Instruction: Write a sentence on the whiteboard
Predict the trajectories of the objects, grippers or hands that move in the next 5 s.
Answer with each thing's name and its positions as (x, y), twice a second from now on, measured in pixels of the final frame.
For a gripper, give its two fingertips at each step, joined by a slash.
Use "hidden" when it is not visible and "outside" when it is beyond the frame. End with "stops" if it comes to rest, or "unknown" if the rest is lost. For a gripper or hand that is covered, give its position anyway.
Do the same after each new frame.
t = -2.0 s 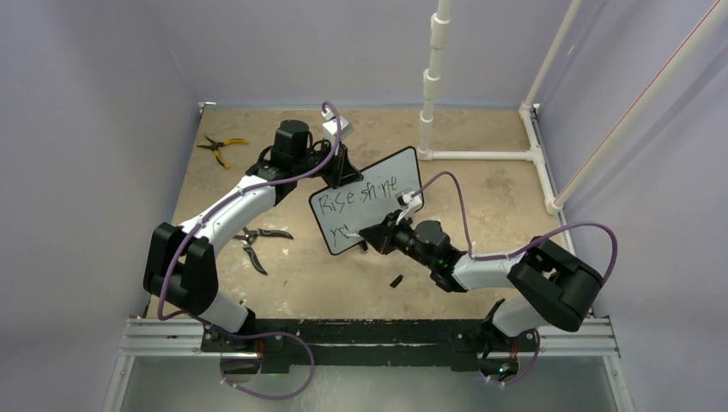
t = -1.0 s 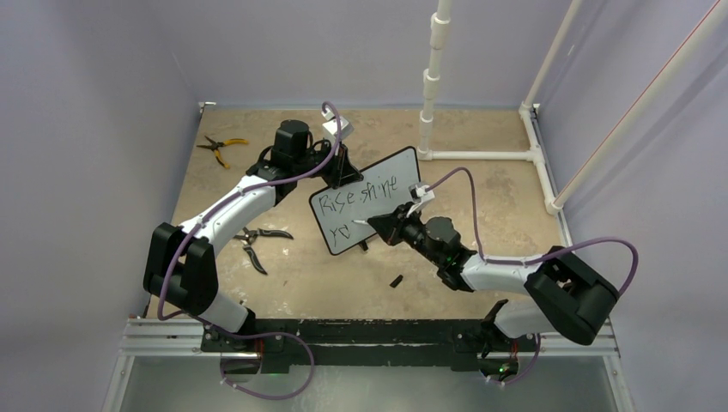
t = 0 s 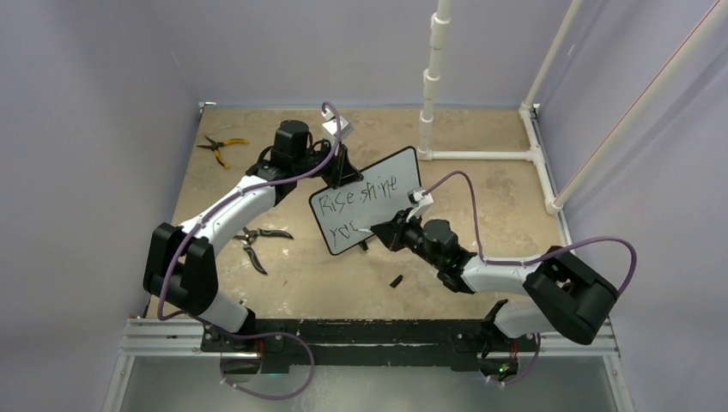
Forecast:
white marker pen: (371, 231) (372, 224) (374, 218) (372, 220) (377, 225) (377, 226) (380, 226) (380, 220) (378, 217) (381, 221) (383, 225)
robot's right gripper: (373, 225)/(375, 225) (375, 219)/(376, 218) (377, 213)/(379, 212) (375, 215)/(377, 214) (379, 220)/(380, 219) (379, 220)/(381, 220) (382, 222)/(383, 222) (383, 214)/(385, 214) (381, 212)/(383, 211) (385, 212)/(386, 212) (385, 221)/(387, 221)

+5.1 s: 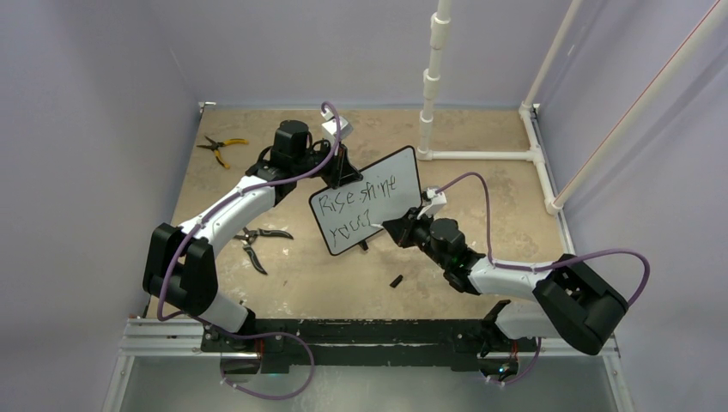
white marker pen: (383, 226) (383, 223) (384, 219) (386, 215) (393, 207) (402, 204) (399, 208) (396, 209) (394, 208) (394, 212) (395, 217)
robot's right gripper: (385, 221)/(387, 221) (386, 216)/(387, 216) (387, 214)/(388, 214) (387, 213)/(389, 213) (395, 202)/(396, 201) (403, 200)/(405, 199) (401, 208)/(402, 207) (398, 204)/(400, 203) (397, 202)/(398, 201) (396, 208)/(397, 207) (396, 212)/(398, 211)

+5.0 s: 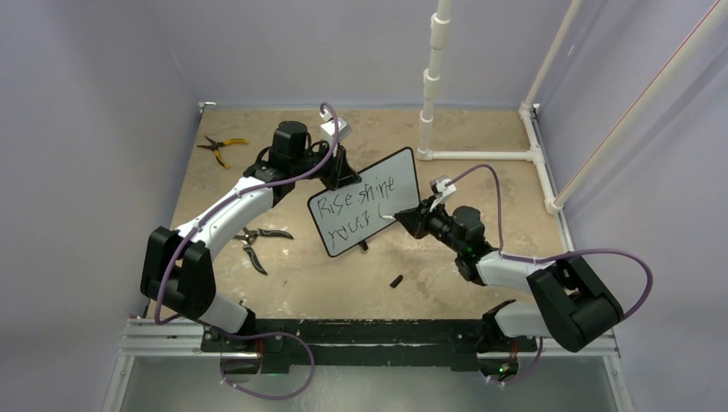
robot's right gripper: (396, 212)/(398, 212) (400, 206)/(402, 205) (400, 207)/(402, 206) (401, 208)/(403, 207) (402, 208)/(403, 207) (402, 203)/(404, 202) (401, 203)/(402, 203) (405, 199)/(406, 198) (404, 206)/(406, 205) stops

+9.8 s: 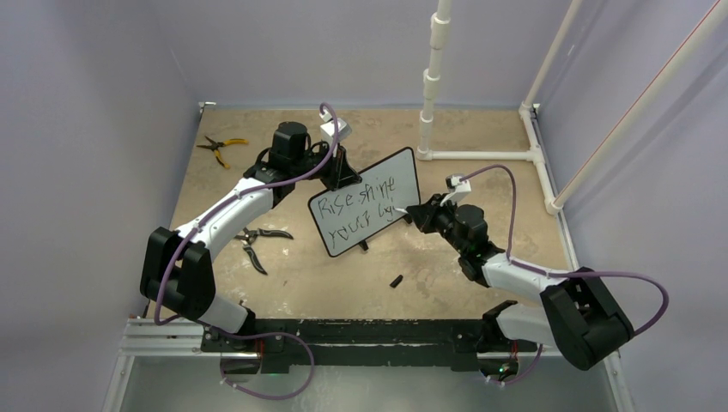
white marker pen: (407, 211) (408, 206) (407, 207) (409, 205) (411, 207) (412, 207) (415, 204) stops
robot's right gripper: (409, 206)/(411, 206) (411, 201)/(413, 201) (409, 203)/(411, 203) (411, 200)/(412, 200) (413, 199)/(415, 199) (414, 204)/(416, 204) (416, 201)/(418, 201) stops

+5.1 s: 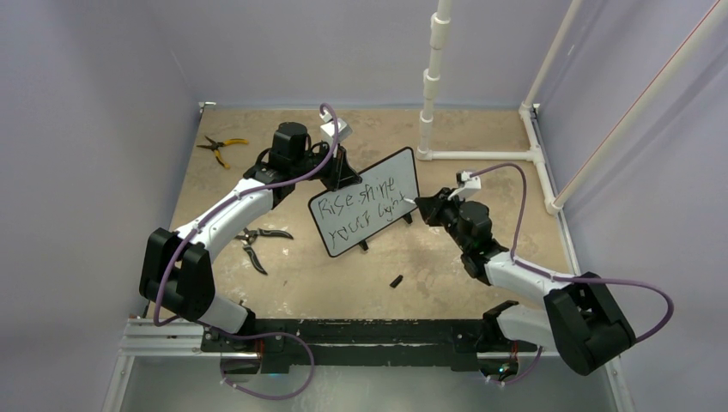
white marker pen: (415, 203) (418, 204) (421, 202) (424, 201) (424, 203) (429, 202) (425, 212) (411, 226) (402, 238) (402, 242) (408, 226)
robot's left gripper: (361, 178)/(362, 179) (361, 178)/(362, 179) (361, 178)/(363, 180) (362, 178)/(363, 180) (362, 178)/(363, 180) (361, 178)/(363, 180) (347, 157)/(359, 170) (385, 211)/(392, 231) (390, 238)/(396, 257) (400, 254)/(400, 257) (404, 244)/(405, 245)
robot's right gripper: (418, 198)/(419, 198) (420, 200)/(421, 200) (425, 193)/(427, 193) (427, 197)/(428, 197) (425, 199)/(427, 199) (432, 195)/(434, 195) (437, 201)/(439, 201) (407, 226)/(408, 225) (400, 235)/(401, 234) (397, 238)/(400, 235) (400, 234)/(405, 229)

